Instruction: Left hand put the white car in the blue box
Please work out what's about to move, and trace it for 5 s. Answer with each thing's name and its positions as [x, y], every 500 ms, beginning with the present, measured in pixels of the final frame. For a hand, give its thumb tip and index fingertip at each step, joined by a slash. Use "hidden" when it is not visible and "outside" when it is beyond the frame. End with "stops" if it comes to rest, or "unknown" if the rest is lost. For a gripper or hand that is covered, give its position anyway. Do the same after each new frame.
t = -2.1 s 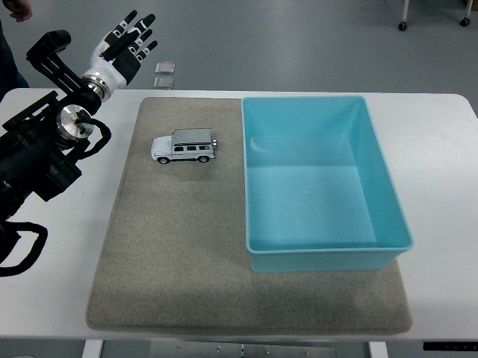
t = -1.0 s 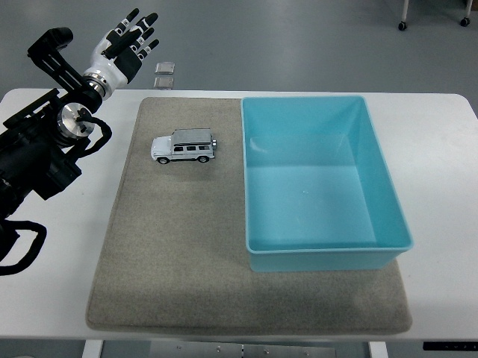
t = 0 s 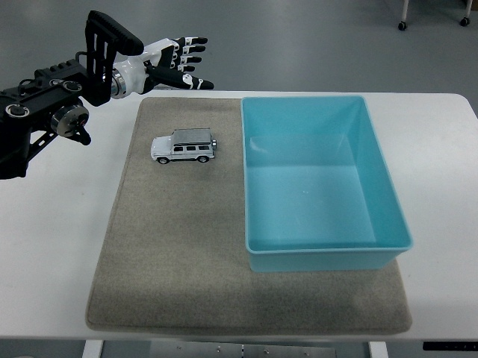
white toy car: [184, 146] [184, 146] [184, 146] [184, 146] [184, 146] [184, 146] [185, 145] [190, 134] [198, 105] [223, 64] [270, 94]
left robot hand: [212, 86]/[206, 40] [196, 133]/[216, 85] [183, 155]/[215, 115] [187, 160]/[217, 121] [182, 163]/[209, 124] [187, 160]/[208, 129] [192, 156]/[206, 129] [196, 143]/[208, 117] [205, 115]/[216, 86] [231, 75]/[243, 41] [276, 107]/[294, 72]

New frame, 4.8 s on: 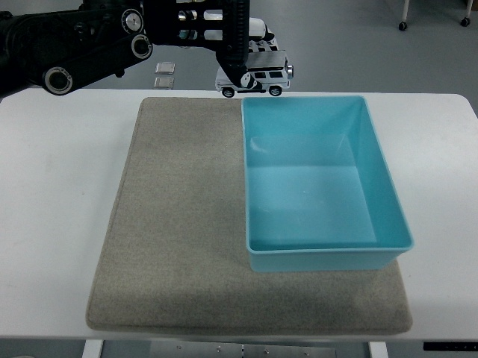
white toy car: [254, 74] [292, 120] [293, 147] [287, 165] [283, 174] stops
left robot hand: [261, 87]/[277, 51] [297, 133]/[317, 100] [298, 160]/[317, 129] [286, 172]/[315, 135] [278, 159]/[311, 115] [268, 109]/[292, 59] [248, 70]/[249, 23] [226, 37]/[208, 0] [202, 19]/[179, 4] [190, 17]/[170, 10] [186, 15]/[167, 7]

